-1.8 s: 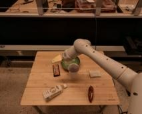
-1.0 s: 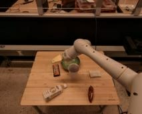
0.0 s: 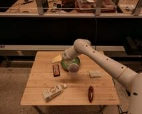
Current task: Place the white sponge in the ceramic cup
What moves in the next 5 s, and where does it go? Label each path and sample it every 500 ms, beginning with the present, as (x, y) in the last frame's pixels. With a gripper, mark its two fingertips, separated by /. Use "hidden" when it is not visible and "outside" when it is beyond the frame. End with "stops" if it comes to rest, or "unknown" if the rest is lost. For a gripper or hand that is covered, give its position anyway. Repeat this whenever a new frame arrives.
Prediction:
robot's right gripper: (64, 62)/(53, 63) (64, 62)/(53, 63) (66, 61)/(55, 61) (85, 51)/(72, 49) (103, 66)/(88, 63) (105, 71)/(90, 66) (107, 72)/(92, 67) (109, 72)/(96, 64) (107, 73)/(95, 64) (106, 72)/(95, 63) (105, 73)/(94, 64)

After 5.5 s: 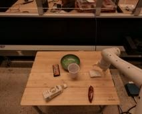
white sponge: (95, 74) (95, 74) (95, 74) (91, 73) (86, 66) (82, 64) (78, 62) (75, 66) (73, 66) (72, 65) (74, 69)
robot's right gripper: (104, 75)/(93, 66) (103, 77)/(93, 67) (98, 77)/(91, 71) (92, 73)/(90, 71) (87, 65)/(84, 63) (82, 60)/(79, 59) (79, 59)/(77, 58) (76, 64)/(73, 63) (79, 65)/(68, 61) (80, 65)/(67, 60) (84, 65)/(70, 60)

